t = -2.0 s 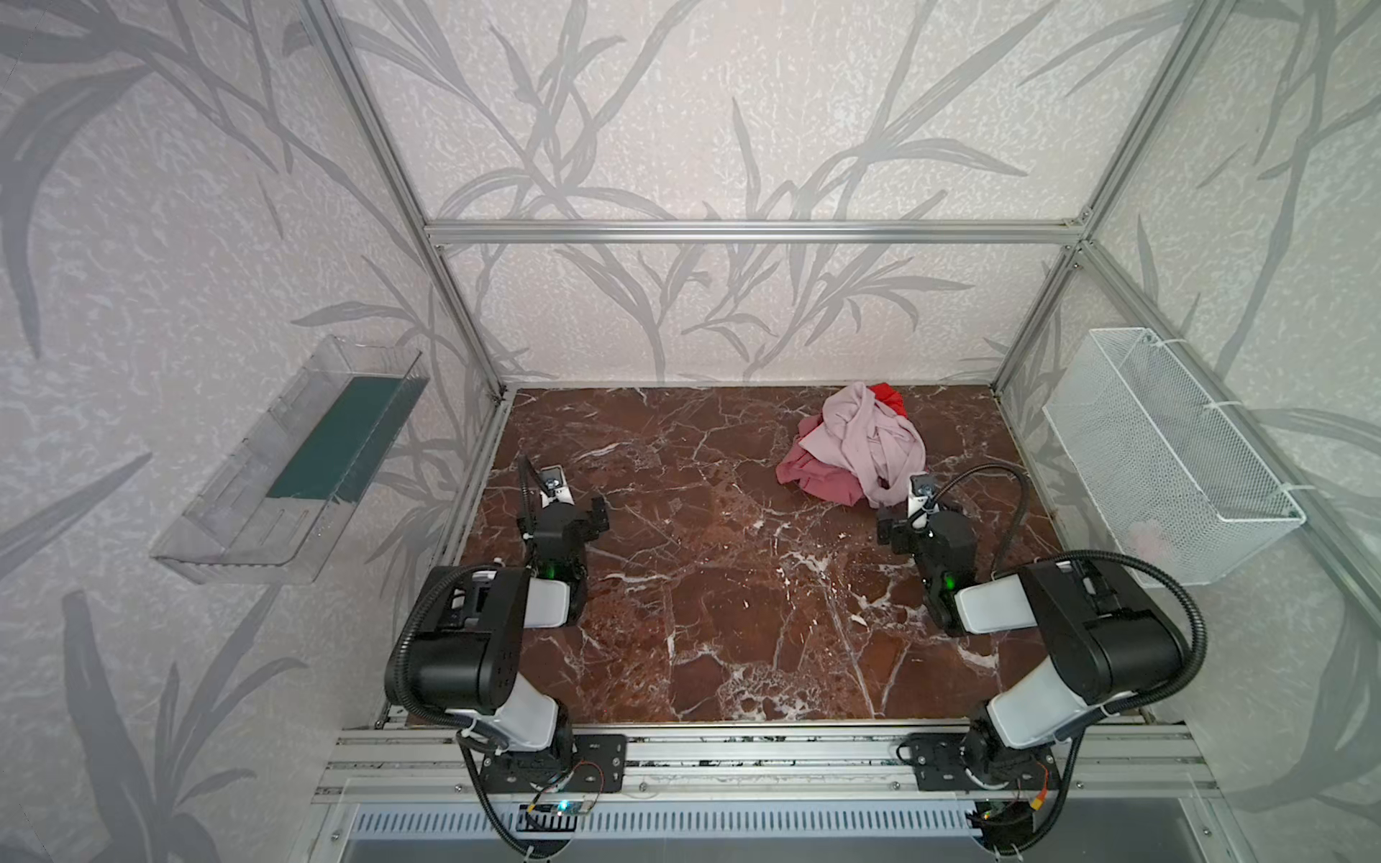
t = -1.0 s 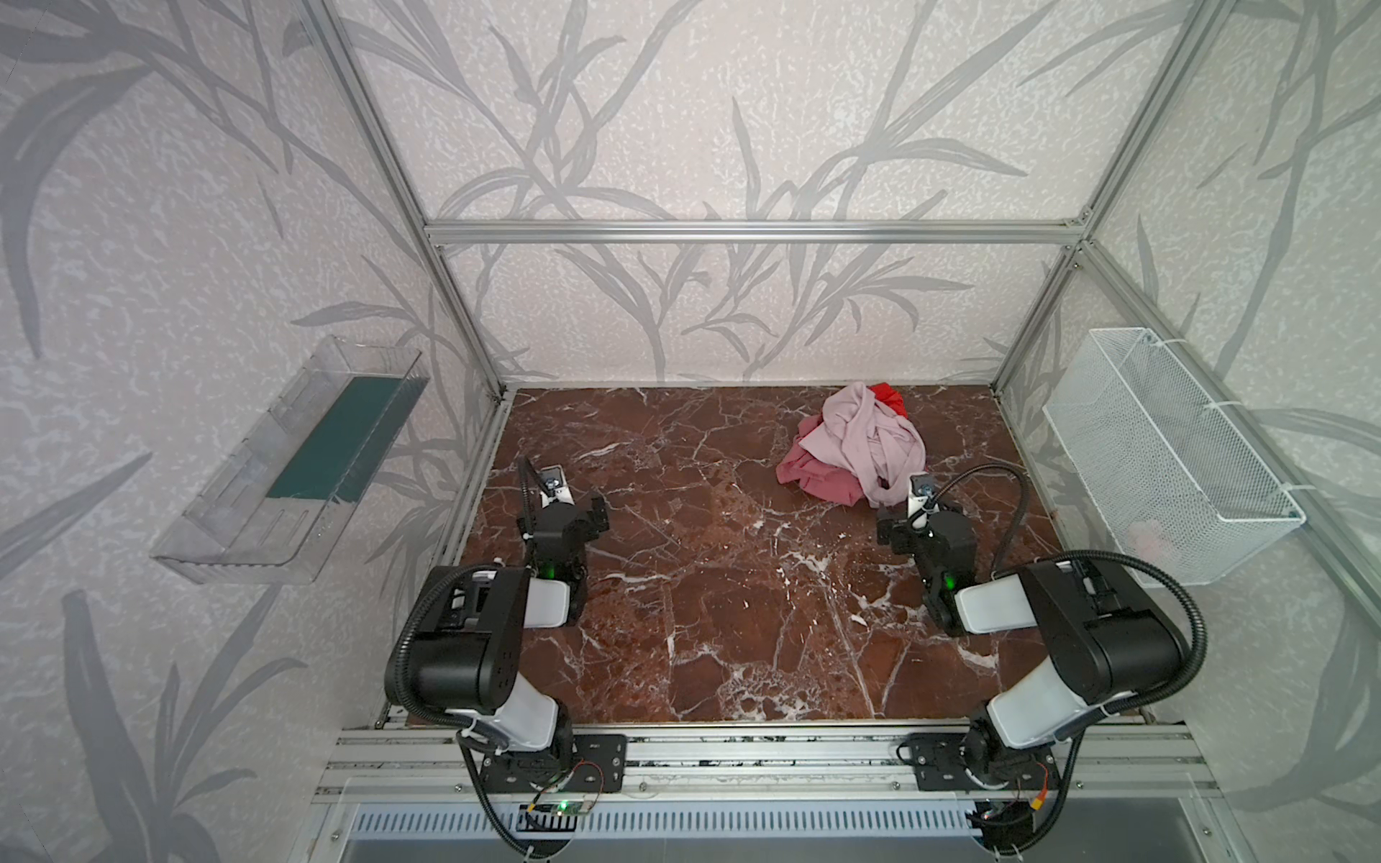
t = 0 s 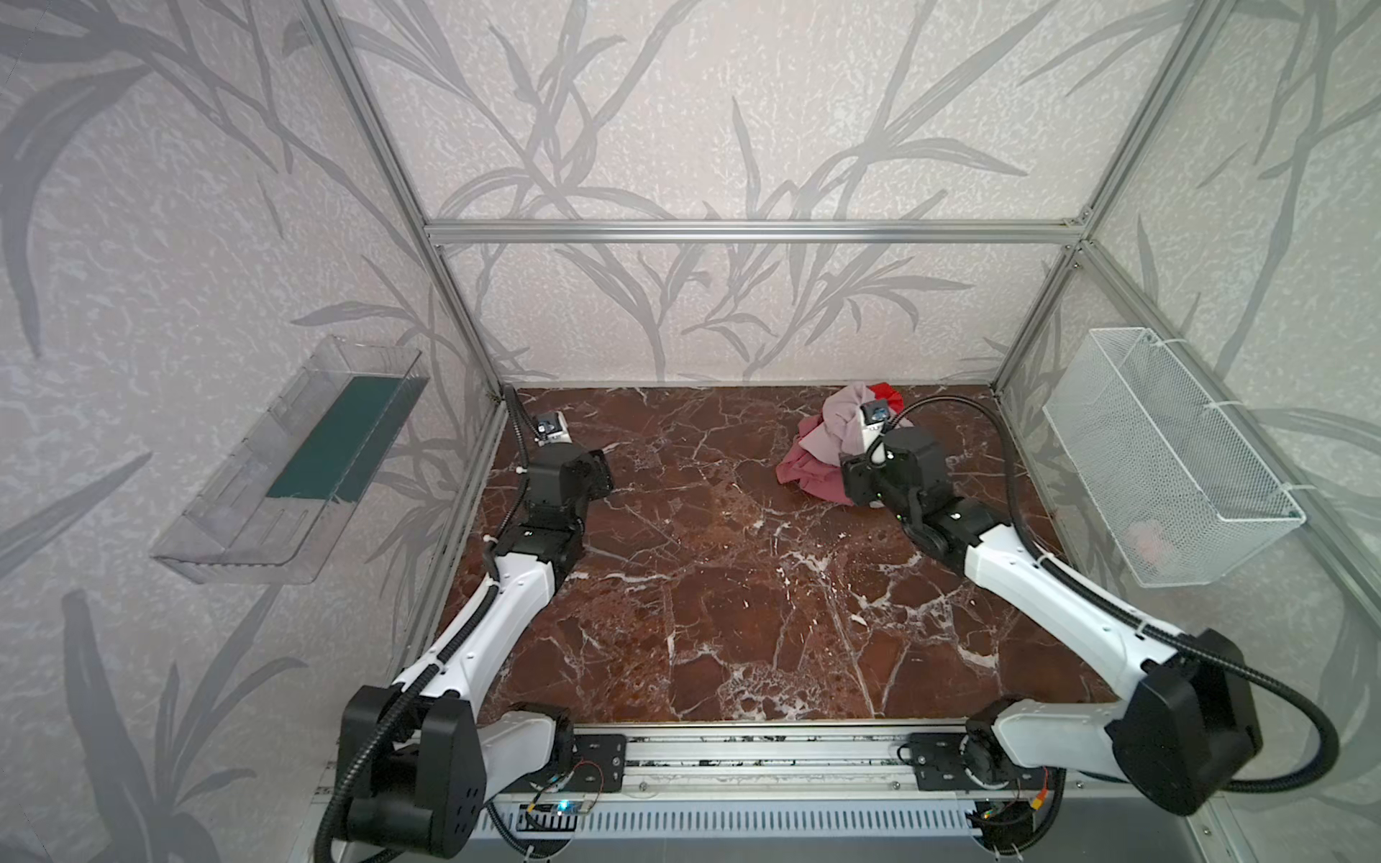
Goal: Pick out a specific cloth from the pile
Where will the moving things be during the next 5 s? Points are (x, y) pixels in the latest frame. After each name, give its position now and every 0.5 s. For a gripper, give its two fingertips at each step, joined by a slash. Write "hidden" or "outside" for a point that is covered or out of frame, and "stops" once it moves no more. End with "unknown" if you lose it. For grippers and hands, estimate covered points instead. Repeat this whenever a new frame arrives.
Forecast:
robot's left gripper: (562, 460)/(598, 451) (590, 483)/(624, 474) (594, 480)/(628, 471) (594, 479)/(628, 470) (594, 479)/(628, 470) (595, 478)/(629, 470) (598, 479)/(631, 471) stops
robot's right gripper: (842, 453)/(877, 444) (793, 495)/(820, 486) (792, 468)/(815, 463) (793, 465)/(810, 462) (797, 465)/(810, 462) (796, 468)/(815, 464) (795, 465)/(818, 459) (808, 462)/(808, 462) (820, 454)/(820, 454) (844, 424)/(844, 424) (857, 404)/(857, 404)

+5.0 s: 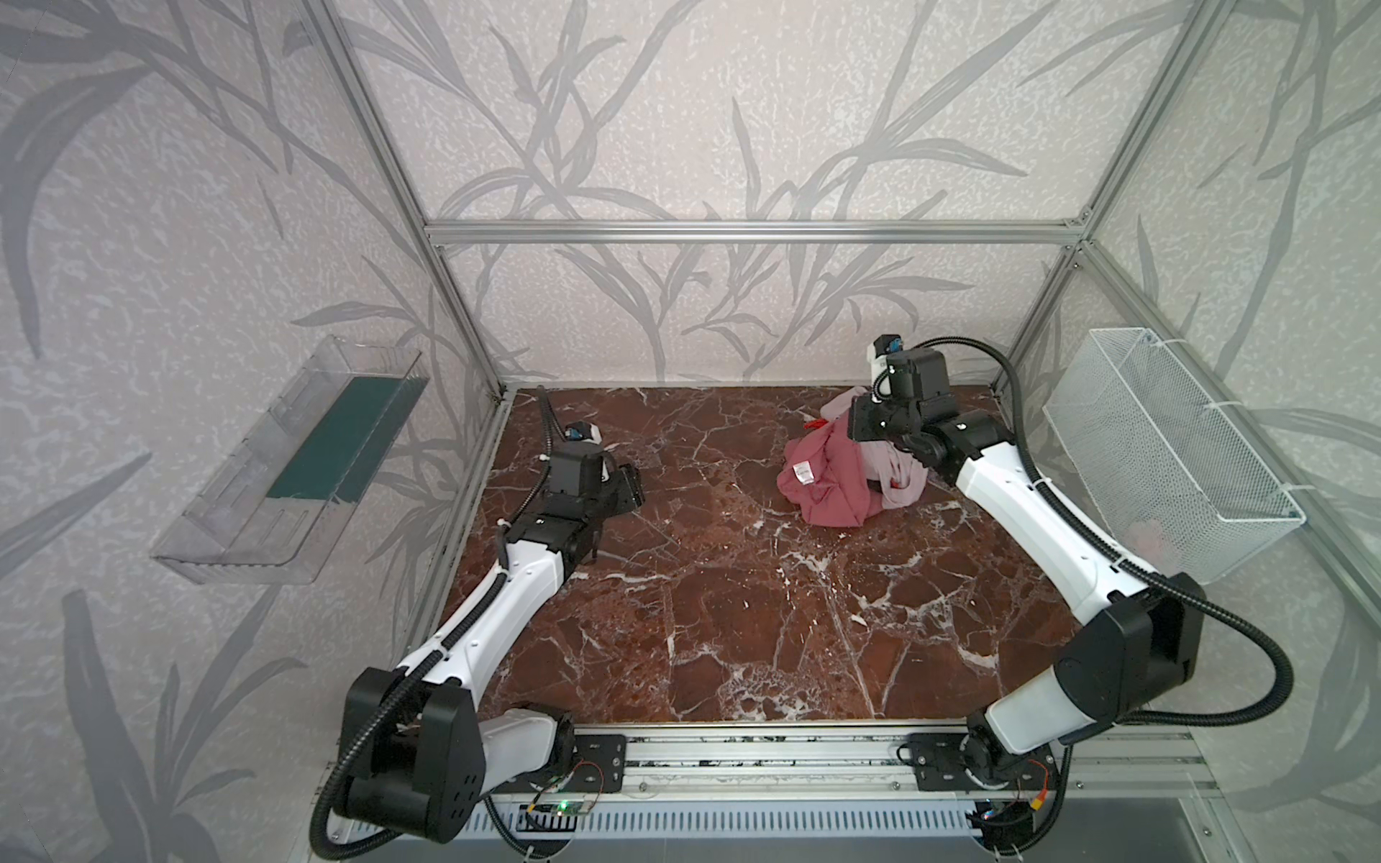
dark pink cloth: (829, 472) (833, 460) (831, 447) (823, 431) (794, 440) (731, 453) (625, 503) (621, 520) stops
robot's left gripper: (607, 482)/(639, 473) (608, 477)/(640, 468) (607, 470)/(639, 461) (600, 461)/(633, 451) (587, 455)/(620, 445) (556, 476)/(593, 465) (537, 500)/(576, 490) (534, 505)/(574, 494) (539, 508)/(577, 497) (564, 510)/(597, 498) (629, 564)/(657, 557)
robot's right gripper: (856, 403)/(856, 403) (861, 358)/(861, 358) (856, 339)/(856, 339) (870, 292)/(870, 292) (852, 278)/(852, 278) (718, 314)/(718, 314) (620, 389)/(621, 389) (596, 404)/(596, 404) (615, 406)/(621, 407) (644, 400)/(664, 403) (749, 435)/(771, 430)

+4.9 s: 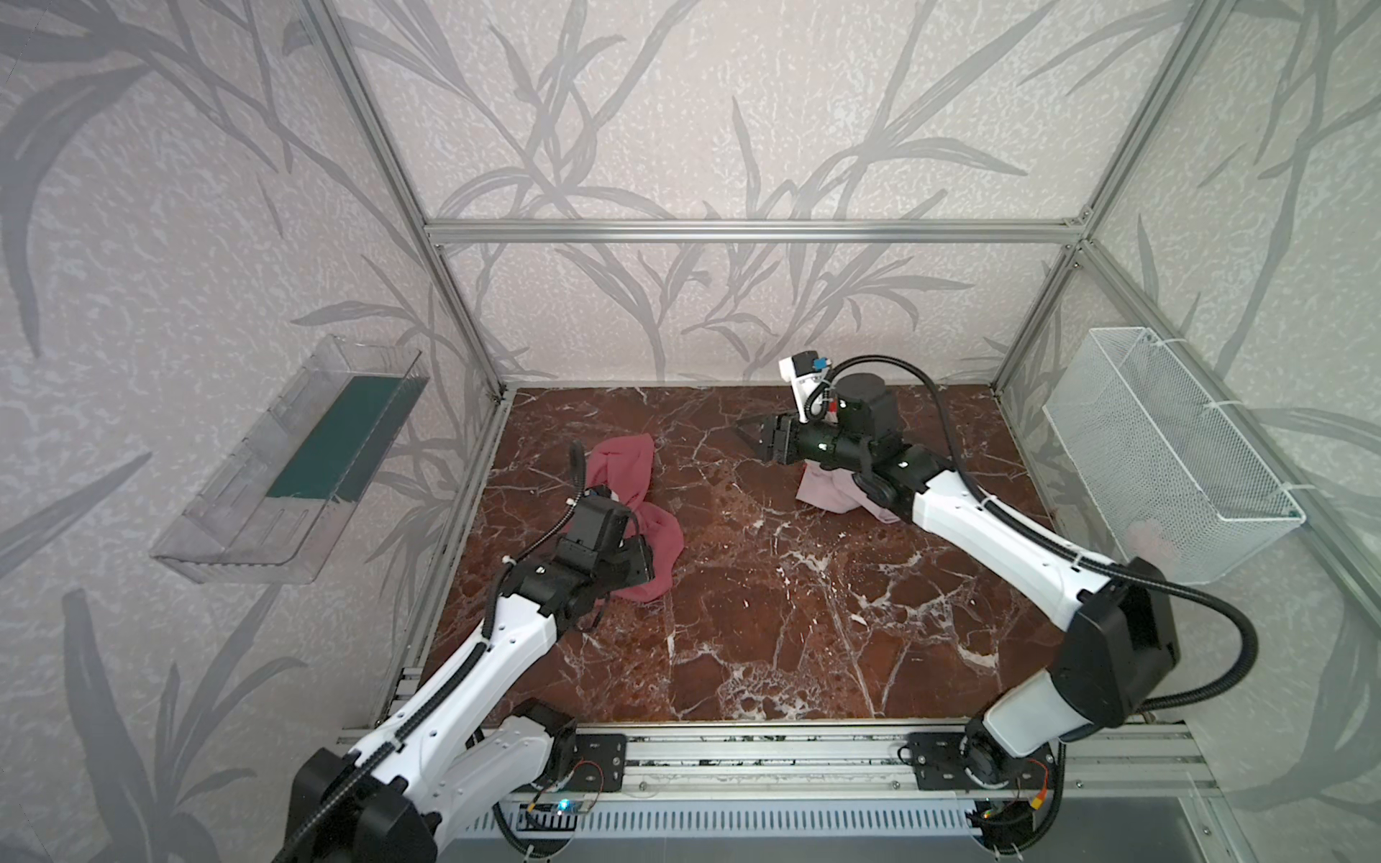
dark pink cloth: (619, 522) (619, 522) (619, 522) (619, 522) (621, 529) (629, 548) (626, 539) (622, 533) (624, 533) (626, 529) (634, 520)
robot's left gripper: (624, 561)/(652, 553) (633, 586)/(661, 581) (639, 588)/(661, 584) (650, 592)/(650, 592) (634, 579)/(635, 579) (620, 548)/(620, 548) (622, 478)/(622, 478) (621, 450)/(621, 450) (647, 471)/(647, 470) (617, 451)/(642, 445) (585, 583)/(615, 568)
robot's right gripper: (734, 426)/(755, 421) (809, 499)/(833, 492) (817, 503)/(841, 498) (821, 501)/(845, 496) (819, 505)/(843, 500) (817, 499)/(839, 493) (811, 490)/(833, 485) (810, 485)/(832, 479) (820, 499)/(843, 493) (821, 504)/(844, 498) (799, 505)/(820, 500)

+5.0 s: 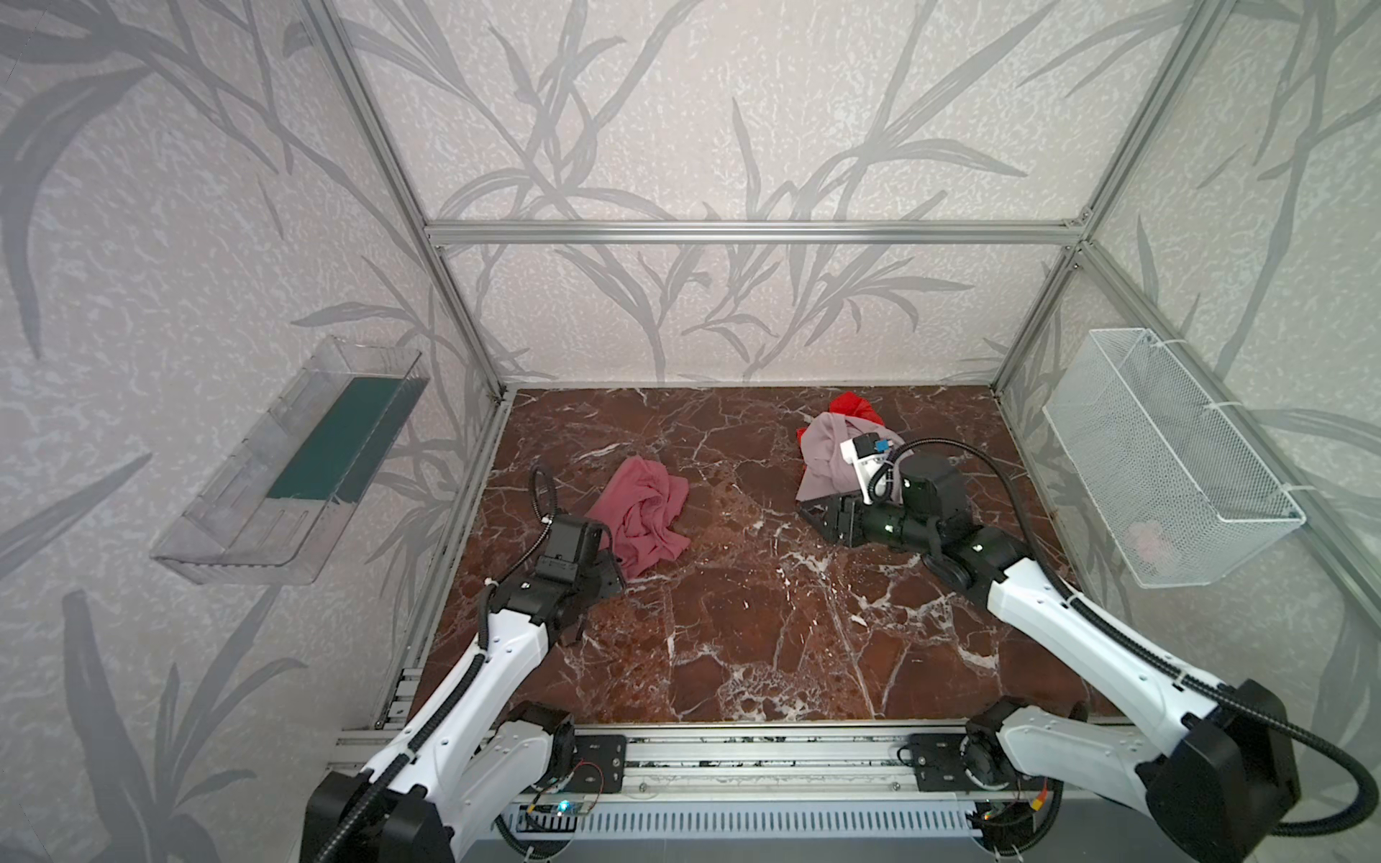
dark pink cloth: (634, 520) (634, 520) (632, 524) (628, 524) (626, 524) (631, 522) (624, 516) (595, 491) (578, 481) stops
robot's left gripper: (585, 583)/(615, 568) (586, 585)/(601, 575) (591, 555)/(591, 555) (615, 495)/(615, 495) (644, 458)/(656, 453) (637, 490)/(649, 485) (637, 522)/(647, 517) (600, 485)/(609, 479) (586, 478)/(596, 472) (578, 480)/(617, 468) (557, 497)/(600, 490)
robot's right gripper: (799, 505)/(820, 500) (792, 497)/(812, 493) (796, 496)/(817, 492) (796, 496)/(817, 491) (797, 495)/(818, 491) (800, 496)/(822, 492) (802, 494)/(824, 491) (797, 489)/(820, 486) (795, 483)/(818, 479) (888, 459)/(920, 462) (901, 504)/(941, 504)

